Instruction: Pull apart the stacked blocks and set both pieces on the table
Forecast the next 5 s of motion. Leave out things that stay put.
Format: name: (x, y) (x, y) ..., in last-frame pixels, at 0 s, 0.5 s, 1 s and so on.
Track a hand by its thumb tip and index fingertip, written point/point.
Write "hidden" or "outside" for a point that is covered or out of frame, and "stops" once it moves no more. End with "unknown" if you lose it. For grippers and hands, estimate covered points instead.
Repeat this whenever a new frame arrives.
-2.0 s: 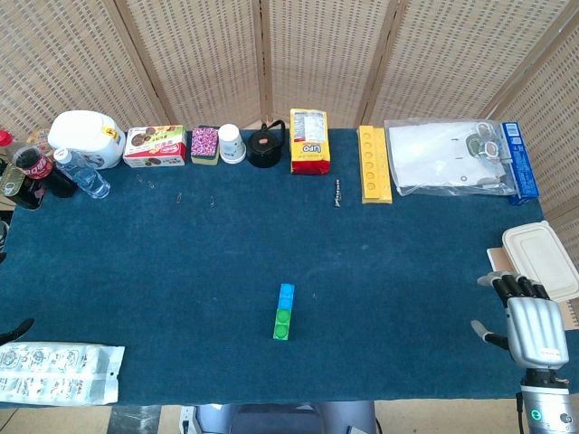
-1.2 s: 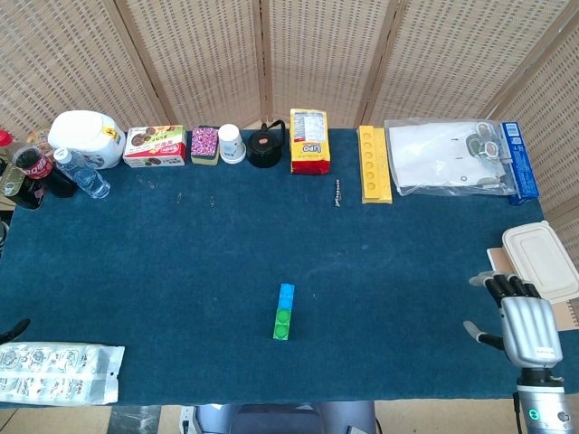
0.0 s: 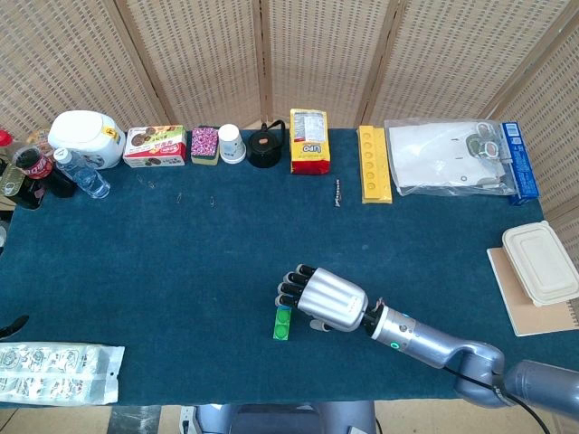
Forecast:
green block: (282, 324) (282, 324) hidden hidden hidden (285, 322) (305, 301) (333, 276) (346, 261) (340, 265) (338, 269)
long blue block: (284, 310) (284, 310) (284, 310) (284, 310) (285, 310) (281, 314) (290, 304) (313, 278) (320, 267) (316, 269) (314, 272)
left robot hand: (27, 316)/(0, 253) (22, 322)/(0, 257) (14, 327)/(0, 261) (12, 328)/(0, 262) (8, 331)/(0, 265) (27, 330)/(14, 263) (102, 329)/(108, 263) (185, 306)/(196, 253) (252, 297)/(259, 243) (274, 307)/(289, 256) (291, 308)/(308, 261)
right robot hand: (311, 324)/(277, 302) (289, 329)/(259, 325) (282, 331)/(252, 332) (286, 329)/(254, 328) (290, 328)/(261, 328) (292, 330)/(264, 320) (299, 316)/(295, 292) (319, 288)/(328, 263) (327, 273)/(337, 247) (322, 277)/(331, 250) (320, 280)/(329, 254)

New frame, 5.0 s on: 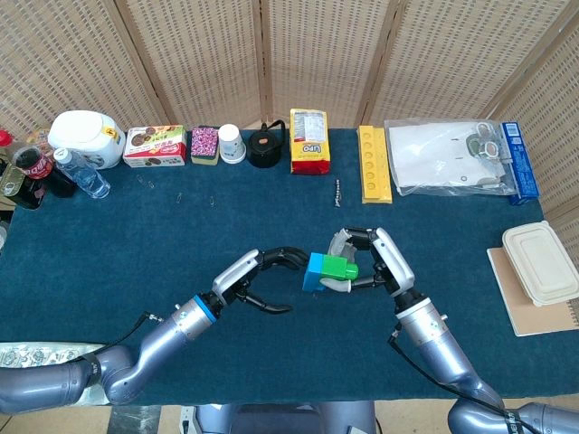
green block: (338, 269) (335, 276) (334, 275) (333, 275) (335, 275) (345, 268) (359, 267) (370, 284) stops
long blue block: (314, 272) (311, 279) (311, 277) (310, 275) (303, 267) (291, 260) (244, 261) (193, 272) (167, 278) (169, 273) (215, 266)
left robot hand: (291, 308)/(308, 261) (302, 297)/(318, 250) (307, 292)/(323, 255) (310, 291)/(324, 254) (303, 283)/(319, 246) (288, 275)/(306, 236) (237, 273)/(253, 229) (184, 281)/(196, 235) (160, 287)/(168, 242) (162, 281)/(168, 238) (208, 272)/(217, 233)
right robot hand: (320, 280)/(329, 254) (317, 288)/(326, 261) (317, 287)/(326, 261) (317, 287)/(325, 260) (318, 286)/(326, 259) (330, 278)/(338, 250) (346, 278)/(354, 254) (361, 295)/(363, 274) (365, 297)/(358, 278) (368, 297)/(345, 259) (383, 285)/(367, 244)

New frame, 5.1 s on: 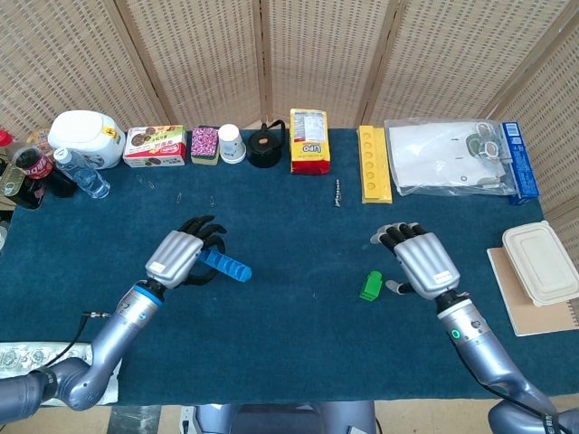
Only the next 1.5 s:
long blue block: (224, 265) (242, 281) stops
left robot hand: (217, 270)/(226, 231) (206, 282)/(222, 220) (123, 284)/(118, 216) (48, 308)/(22, 239)
right robot hand: (386, 283)/(372, 241) (405, 269)/(394, 225) (435, 266)/(433, 222) (468, 279)/(470, 236)

